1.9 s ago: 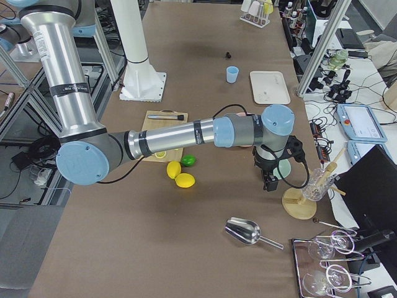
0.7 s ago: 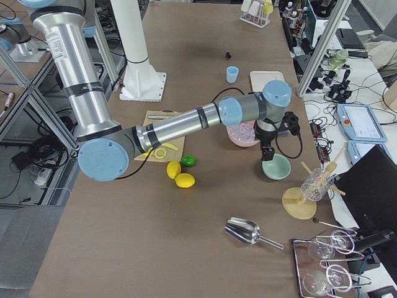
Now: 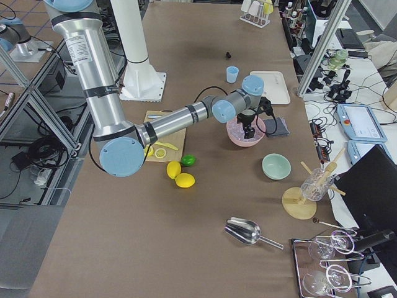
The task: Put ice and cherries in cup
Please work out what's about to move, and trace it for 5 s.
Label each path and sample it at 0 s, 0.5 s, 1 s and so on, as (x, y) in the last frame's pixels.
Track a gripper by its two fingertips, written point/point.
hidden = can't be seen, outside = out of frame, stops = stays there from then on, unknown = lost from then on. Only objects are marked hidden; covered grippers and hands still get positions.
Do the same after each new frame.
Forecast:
pink bowl of ice: (246, 130) (245, 130) (245, 130) (243, 132) (238, 134) (234, 136) stops
left gripper: (249, 138)/(247, 135) (245, 138)/(241, 133) (240, 138)/(235, 132) (239, 135)/(233, 128) (241, 130)/(233, 121) (243, 124)/(233, 114) (244, 128)/(232, 117) (243, 135)/(231, 123) (241, 138)/(229, 127) (239, 140)/(228, 130) (237, 139)/(229, 132)

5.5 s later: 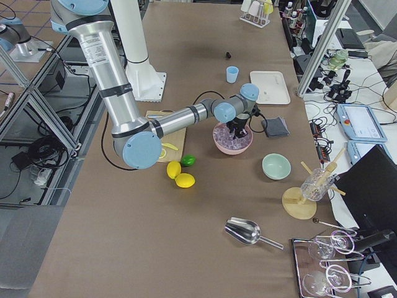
left gripper: (234, 138)/(231, 133) (236, 129)/(233, 125) (237, 119)/(234, 117) (234, 101)/(232, 99) (231, 84)/(229, 82) (228, 66)/(226, 65) (231, 68)/(230, 67) (234, 70)/(233, 69) (234, 75)/(233, 73) (233, 83)/(232, 80) (230, 106)/(228, 104)

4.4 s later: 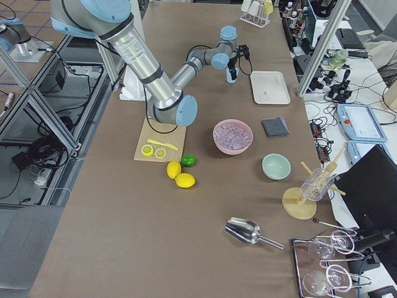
left gripper: (234, 79)/(232, 77) (230, 103)/(228, 101) (228, 126)/(225, 123) (239, 129)/(230, 120) (243, 132)/(232, 121) (244, 134)/(232, 122) (243, 135)/(231, 125) (239, 137)/(230, 128) (235, 138)/(228, 131) (235, 138)/(229, 131) (235, 133)/(231, 129)

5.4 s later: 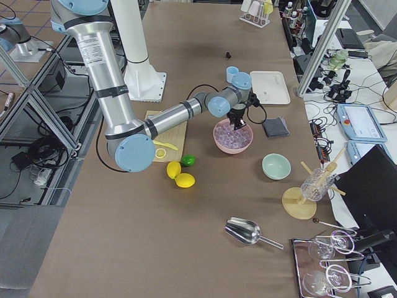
left gripper: (236, 130)/(233, 127) (234, 106)/(232, 103) (232, 81)/(231, 79) (233, 68)/(232, 67) (236, 67)/(234, 66) (236, 68)/(234, 67) (237, 71)/(235, 69) (242, 79)/(240, 77) (240, 102)/(234, 96) (237, 124)/(229, 115) (238, 136)/(228, 125)

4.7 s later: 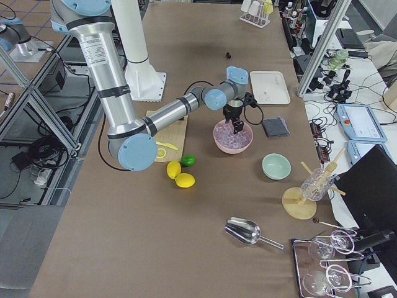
left gripper: (236, 133)/(226, 123) (239, 137)/(229, 127) (240, 140)/(231, 130) (238, 142)/(232, 134) (237, 142)/(233, 137) (237, 135)/(234, 131) (237, 119)/(236, 116) (238, 91)/(237, 89) (237, 75)/(236, 73) (235, 68)/(234, 66) (236, 68)/(234, 66)

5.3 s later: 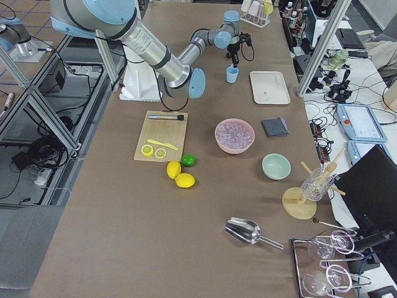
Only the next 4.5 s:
left gripper: (236, 68)/(234, 66) (239, 74)/(238, 72) (243, 80)/(241, 78) (239, 112)/(238, 110) (231, 156)/(229, 154) (224, 185)/(223, 183) (224, 190)/(222, 188) (224, 187)/(223, 186) (221, 190)/(220, 188) (217, 195)/(216, 192)
right gripper: outside outside outside outside (238, 37)/(239, 36) (235, 50)/(236, 49) (233, 55)/(233, 52) (228, 59)/(229, 55) stops

